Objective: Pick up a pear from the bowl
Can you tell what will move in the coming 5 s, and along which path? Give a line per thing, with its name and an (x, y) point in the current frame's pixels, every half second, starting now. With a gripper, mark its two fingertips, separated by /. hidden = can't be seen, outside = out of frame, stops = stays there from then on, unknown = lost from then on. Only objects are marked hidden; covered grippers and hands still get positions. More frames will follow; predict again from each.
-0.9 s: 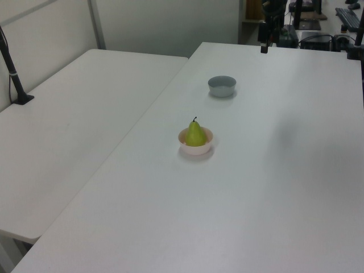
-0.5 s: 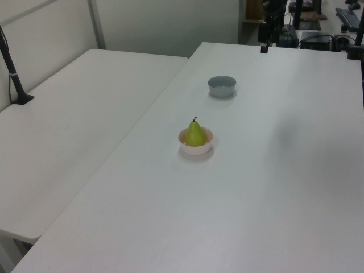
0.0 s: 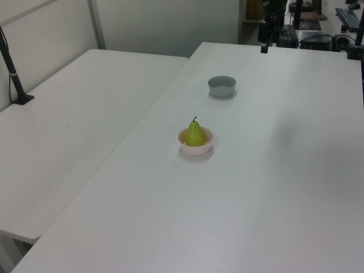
green pear: (196, 136) (196, 136) (196, 136) (196, 136) (196, 136) (196, 136) (196, 136) (194, 136) (193, 137) (200, 96) (228, 58)
gripper: (275, 44)/(265, 53) (272, 46)/(262, 56) (238, 67)/(229, 77) (211, 93)/(197, 103) (202, 108)/(188, 120) (204, 121)/(190, 134) (203, 130)/(190, 145) (201, 134)/(189, 148) (198, 137)/(189, 149) (193, 98)/(182, 109) (233, 58)/(223, 67)

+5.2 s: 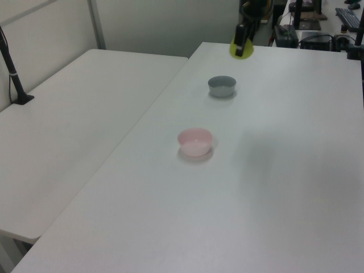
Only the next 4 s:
green pear: (242, 46) (265, 46) (266, 68) (264, 93) (264, 108) (266, 115) stops
gripper: (248, 47)/(239, 56) (271, 46)/(266, 55) (271, 68)/(267, 79) (266, 94)/(264, 105) (269, 105)/(267, 117) (270, 114)/(269, 126) (271, 112)/(269, 127) (262, 91)/(259, 106) (263, 55)/(257, 67)

